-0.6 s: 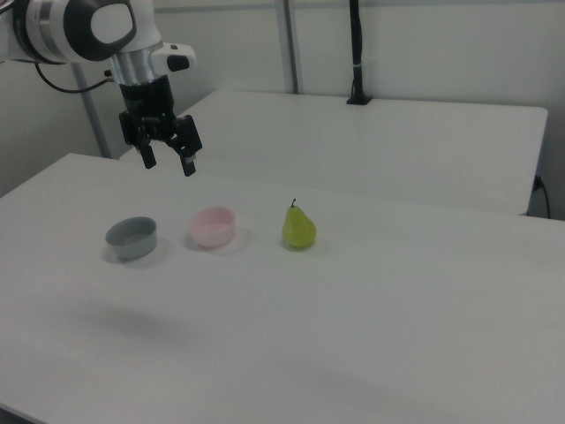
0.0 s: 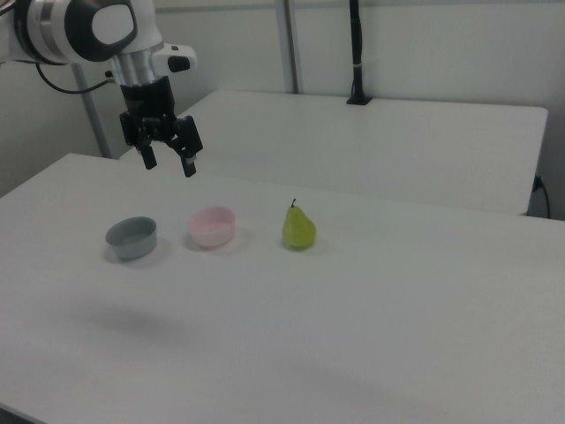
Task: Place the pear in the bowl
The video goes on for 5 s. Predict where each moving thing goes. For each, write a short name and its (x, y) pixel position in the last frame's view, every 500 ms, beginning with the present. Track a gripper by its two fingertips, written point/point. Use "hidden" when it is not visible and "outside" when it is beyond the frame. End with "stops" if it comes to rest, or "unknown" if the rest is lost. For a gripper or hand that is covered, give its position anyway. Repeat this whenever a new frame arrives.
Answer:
green pear: (299, 228) (299, 228) (299, 228) (299, 228) (299, 227) (301, 215) (302, 202) (285, 181) (251, 175) (221, 193) (204, 208)
gripper: (191, 173)/(155, 167) (228, 159)/(193, 153) (277, 171)/(243, 164) (303, 205)/(270, 200) (311, 220)/(280, 216) (312, 222)/(288, 220) (313, 208)/(290, 207) (305, 175)/(282, 174) (243, 163)/(221, 159) (211, 181)/(190, 177) (215, 202)/(195, 197)

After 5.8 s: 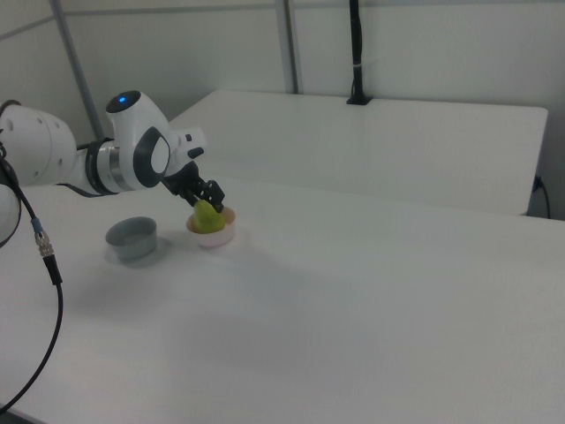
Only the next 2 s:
gripper: (220, 209)/(196, 204) (225, 202)/(196, 196) (226, 186)/(198, 180) (204, 174)/(173, 167) (187, 175)/(152, 169)

